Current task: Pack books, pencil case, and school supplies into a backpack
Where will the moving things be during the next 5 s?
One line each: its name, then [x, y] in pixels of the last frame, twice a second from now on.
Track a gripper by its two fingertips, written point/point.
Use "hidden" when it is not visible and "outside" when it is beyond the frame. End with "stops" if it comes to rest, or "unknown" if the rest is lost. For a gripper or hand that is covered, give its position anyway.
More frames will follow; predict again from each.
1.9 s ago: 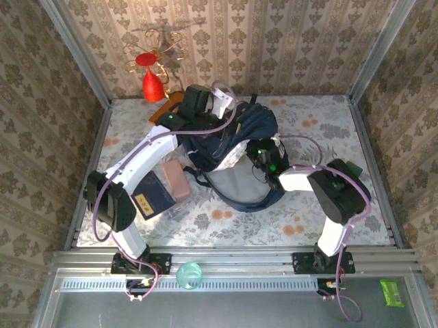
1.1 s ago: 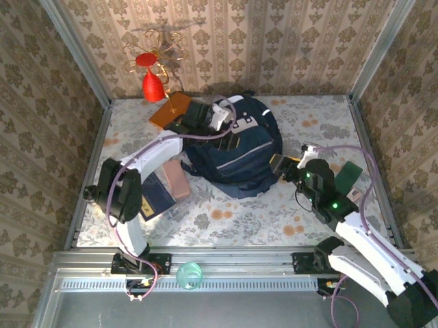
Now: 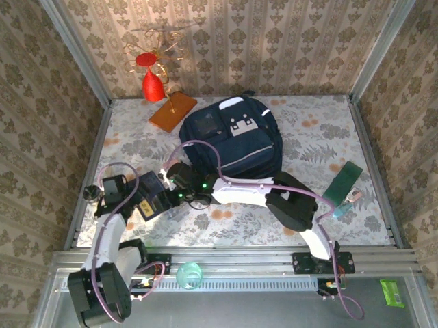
blue book with yellow label: [150, 195] [150, 195] [155, 192] [158, 190] [159, 189] [160, 188] [157, 183] [169, 167] [195, 148] [218, 148] [252, 147]
pink pencil case: [177, 180] [179, 174] [180, 171] stops
left gripper: [136, 206]/[130, 191] [143, 201]/[135, 187] [150, 195]/[143, 183] [152, 193]/[146, 182] [152, 193]/[146, 183] [152, 193]/[147, 184] [151, 185]/[147, 178] [160, 169]/[157, 163] [181, 151]/[179, 145] [197, 151]/[195, 146] [216, 159]/[217, 155]
right gripper: [155, 207]/[152, 200] [164, 196]/[161, 189] [165, 195]/[162, 189] [165, 194]/[162, 189] [164, 193]/[161, 188] [164, 192]/[161, 187] [168, 187]/[166, 181] [182, 172]/[181, 167] [202, 156]/[203, 152] [222, 156]/[223, 153] [252, 156]/[254, 153]

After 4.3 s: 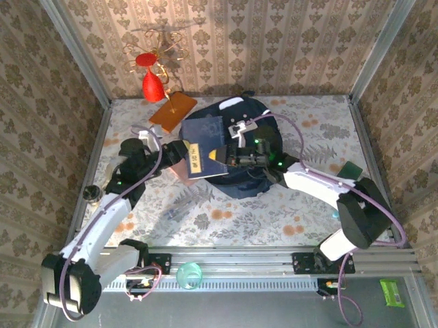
blue book with yellow label: [205, 148] [238, 147] [272, 147] [305, 147] [280, 146] [256, 144] [241, 143] hidden hidden hidden hidden
left gripper: [189, 148]/[187, 142] [208, 156]/[208, 151] [228, 164]/[229, 160] [247, 172]/[250, 169] [242, 153]/[244, 149] [237, 133]/[238, 129] [235, 121]/[236, 116] [236, 119]/[237, 115] [240, 121]/[240, 117] [247, 128]/[248, 124] [234, 140]/[234, 136]
right gripper: [209, 156]/[210, 153] [240, 156]/[241, 153] [271, 156]/[272, 153] [301, 156]/[303, 152] [279, 154]/[281, 150] [256, 151]/[258, 147] [241, 148]/[243, 144] [240, 146]/[242, 142] [250, 154]/[253, 148] [270, 173]/[275, 163] [268, 171]/[272, 163]

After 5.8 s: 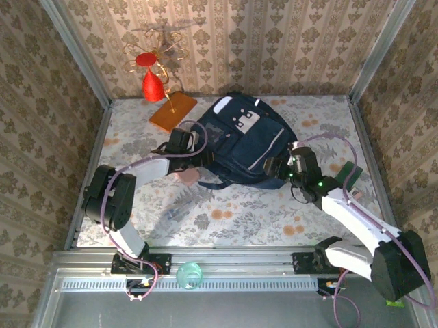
navy backpack: [244, 141] [244, 141] [245, 141] [247, 141] [250, 141] [251, 140] [252, 140] [253, 139] [250, 140] [249, 141] [245, 141]
left gripper: [212, 161]/[212, 156] [212, 159]/[212, 155] [214, 161]/[214, 157] [216, 163]/[216, 159] [216, 164]/[216, 160] [217, 165]/[217, 160] [217, 164]/[217, 160] [218, 163]/[218, 159] [213, 161]/[213, 157] [208, 160]/[208, 156] [204, 154]/[203, 150]
right gripper: [265, 169]/[267, 163] [258, 170]/[260, 163] [254, 171]/[256, 165] [247, 177]/[248, 172] [237, 186]/[237, 181] [229, 192]/[229, 188] [226, 193]/[226, 188] [224, 193]/[224, 189] [231, 194]/[231, 189] [243, 196]/[243, 191] [246, 198]/[246, 192]

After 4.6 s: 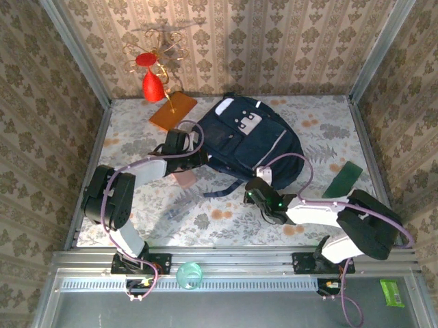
navy backpack: [249, 141] [244, 141] [240, 141] [240, 141] [240, 142] [238, 144] [235, 145] [232, 147] [231, 148] [228, 149] [233, 152]
left gripper: [207, 160]/[207, 156] [203, 153]/[202, 149] [214, 166]/[218, 159] [225, 180]/[228, 175] [228, 185]/[230, 181] [224, 185]/[225, 181] [227, 186]/[228, 182] [235, 189]/[237, 185] [228, 189]/[229, 185] [218, 186]/[219, 182] [214, 187]/[216, 183]
right gripper: [245, 197]/[246, 191] [246, 198]/[246, 192] [238, 190]/[238, 184] [240, 190]/[240, 185] [247, 189]/[247, 184] [253, 188]/[253, 183] [253, 188]/[253, 183] [249, 190]/[249, 185] [257, 190]/[257, 185] [259, 187]/[259, 182] [253, 195]/[253, 190]

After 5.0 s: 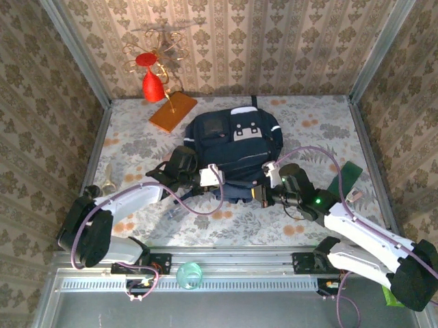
left gripper: [214, 187]/[216, 183] [217, 190]/[212, 164] [230, 193]/[230, 182] [228, 190]/[230, 186] [213, 185]/[214, 181] [231, 198]/[231, 172] [237, 195]/[239, 190] [232, 189]/[233, 185] [227, 184]/[228, 180] [224, 174]/[223, 165] [225, 176]/[225, 168]
right gripper: [253, 195]/[253, 190] [249, 195]/[249, 191] [247, 195]/[247, 191] [249, 194]/[249, 189] [260, 187]/[260, 182] [254, 189]/[254, 184] [249, 189]/[249, 184] [252, 190]/[252, 185] [259, 182]/[259, 177] [264, 170]/[264, 165] [268, 169]/[268, 165]

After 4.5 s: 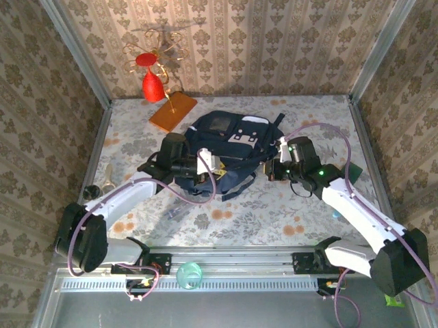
navy backpack: [228, 154] [229, 154] [231, 154] [233, 154] [235, 153] [249, 149] [253, 140] [247, 140] [244, 141] stops
left gripper: [224, 174]/[223, 165] [225, 176]/[225, 168] [227, 179]/[227, 172] [228, 182]/[229, 176] [229, 186]/[231, 180] [229, 176]/[231, 172] [212, 156]/[215, 152] [202, 146]/[203, 141] [220, 156]/[221, 151] [232, 175]/[234, 170] [241, 177]/[243, 172]
right gripper: [264, 170]/[264, 165] [268, 169]/[268, 165] [272, 165]/[272, 160] [275, 156]/[275, 151] [277, 146]/[279, 142] [292, 154]/[294, 150] [279, 166]/[281, 162] [273, 166]/[274, 161] [264, 165]/[265, 160] [260, 171]/[261, 166] [260, 175]/[260, 171]

